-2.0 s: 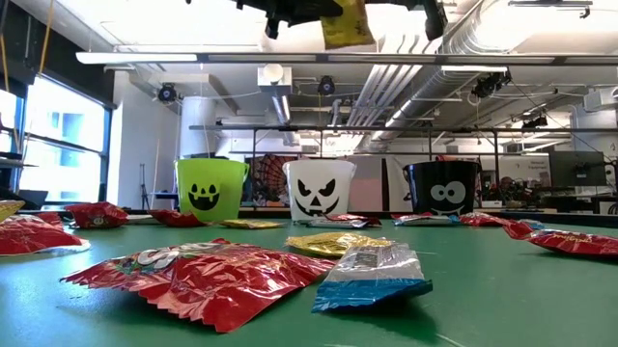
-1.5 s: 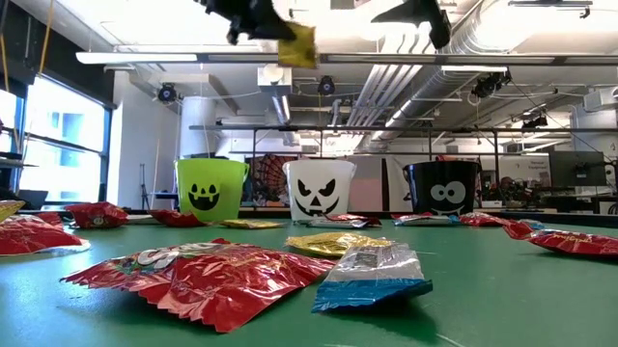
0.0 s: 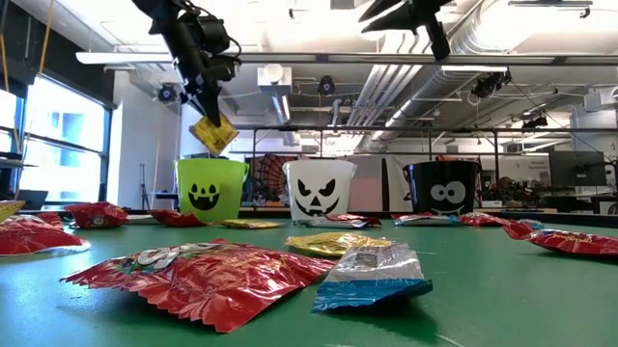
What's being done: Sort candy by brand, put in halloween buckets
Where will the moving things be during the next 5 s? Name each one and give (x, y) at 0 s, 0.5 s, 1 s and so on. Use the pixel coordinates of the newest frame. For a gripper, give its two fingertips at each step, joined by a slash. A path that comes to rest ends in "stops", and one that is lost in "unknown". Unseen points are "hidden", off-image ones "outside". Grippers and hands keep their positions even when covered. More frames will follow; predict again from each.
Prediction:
yellow candy packet: (213, 133) (210, 147) (208, 157) hidden hidden hidden hidden hidden hidden hidden hidden
robot's left gripper: (218, 126)/(218, 126) (211, 132)/(211, 132) (215, 162)/(215, 162) (216, 175)/(216, 175) (215, 160)/(219, 160) (241, 105)/(242, 100) (233, 112)/(231, 104) (235, 142)/(236, 135) (230, 191)/(231, 192) (223, 220)/(222, 229) (234, 224)/(233, 227)
robot's right gripper: (358, 25)/(361, 29) (360, 31)/(360, 31) (359, 33)/(359, 33) (359, 33)/(359, 33) (360, 36)/(360, 37) stops

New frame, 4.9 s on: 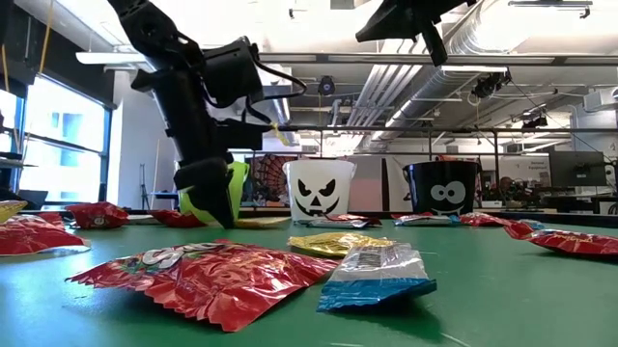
yellow candy packet: (259, 223) (277, 203) (274, 119) (226, 116) (217, 144) hidden hidden hidden hidden hidden hidden
robot's left gripper: (233, 223)/(232, 228) (253, 204)/(253, 204) (250, 122)/(250, 122) (208, 117)/(208, 117) (199, 152)/(199, 152) (201, 172)/(201, 172) (200, 176)/(202, 176) (211, 160)/(216, 161) (226, 96)/(228, 91) (184, 61)/(180, 44) (129, 43)/(128, 42)
robot's right gripper: (357, 38)/(357, 38) (357, 38)/(357, 38) (358, 38)/(358, 38) (358, 38)/(358, 38) (357, 38)/(358, 38) (358, 38)/(358, 38) (356, 37)/(356, 37) (354, 35)/(354, 35) (337, 52)/(337, 52) (342, 53)/(342, 53) (343, 61)/(343, 61)

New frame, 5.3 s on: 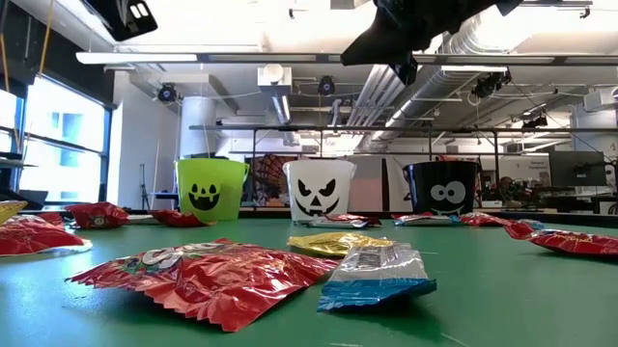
yellow candy packet: (6, 209) (6, 209) (6, 209) (5, 209) (5, 208) (5, 212) (6, 217) (7, 222) (93, 178) (180, 134) (236, 124)
red Skittles packet: (27, 236) (27, 236) (27, 236) (30, 236) (32, 235) (34, 236) (36, 237) (38, 238) stops
robot's left gripper: (117, 26)/(117, 26) (76, 19)/(76, 19) outside outside outside outside outside outside outside (186, 84)/(186, 84) (229, 103)/(229, 103)

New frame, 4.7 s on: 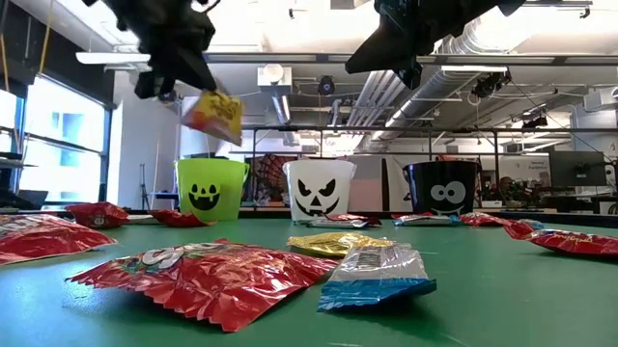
yellow candy packet: (214, 117) (229, 135) (218, 151) hidden hidden hidden hidden hidden hidden hidden hidden
robot's left gripper: (214, 92)/(214, 92) (226, 106)/(226, 106) (217, 152)/(217, 152) (208, 153)/(213, 151) (216, 151)/(216, 151) (197, 109)/(197, 109) (171, 156)/(171, 156) (139, 201)/(148, 201) (139, 222)/(152, 224) (148, 223)/(149, 223) (171, 173)/(171, 173)

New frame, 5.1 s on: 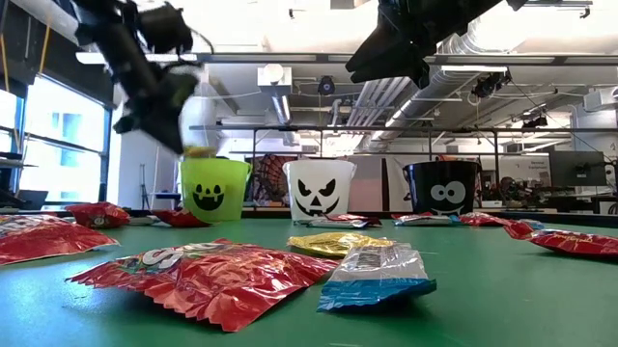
yellow candy packet: (198, 152) (210, 157) hidden hidden hidden hidden hidden hidden hidden hidden hidden
robot's left gripper: (182, 154)/(182, 154) (210, 128)/(210, 128) (212, 166)/(212, 166) (213, 167)/(218, 165) (225, 124)/(233, 120) (221, 68)/(224, 59) (216, 36)/(215, 21) (215, 31)/(214, 16) (213, 26)/(212, 10) (209, 27)/(208, 11) (212, 32)/(210, 18)
robot's right gripper: (348, 71)/(352, 80) (348, 71)/(352, 80) (348, 72)/(353, 81) (348, 72)/(353, 81) (352, 59)/(355, 69) (358, 118)/(366, 137) (380, 198)/(380, 206) (374, 241)/(376, 243) (374, 253)/(374, 253) (365, 219)/(365, 219) (369, 198)/(363, 205)

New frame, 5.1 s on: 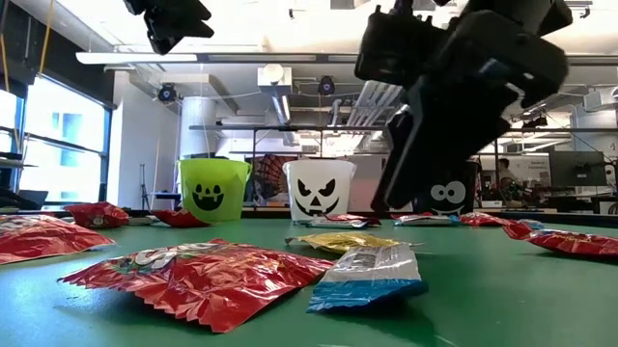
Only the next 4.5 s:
yellow candy packet: (348, 243) (344, 242) (329, 241) (318, 240) (316, 240) (309, 240) (303, 239) (293, 238) (294, 227) (296, 221)
robot's left gripper: (212, 33)/(210, 19) (212, 32)/(210, 18) (212, 32)/(210, 19) (211, 39)/(211, 28) (217, 121)/(217, 121) (249, 173)/(254, 164) (251, 232)/(268, 213) (255, 244)/(273, 225) (272, 229)/(286, 208) (273, 212)/(276, 206)
robot's right gripper: (388, 209)/(378, 214) (401, 255)/(388, 249) (378, 247)/(378, 247) (380, 227)/(377, 227) (385, 221)/(385, 221) (379, 236)/(379, 236) (360, 254)/(360, 254) (336, 255)/(336, 255) (326, 258)/(326, 258) (328, 260)/(328, 260)

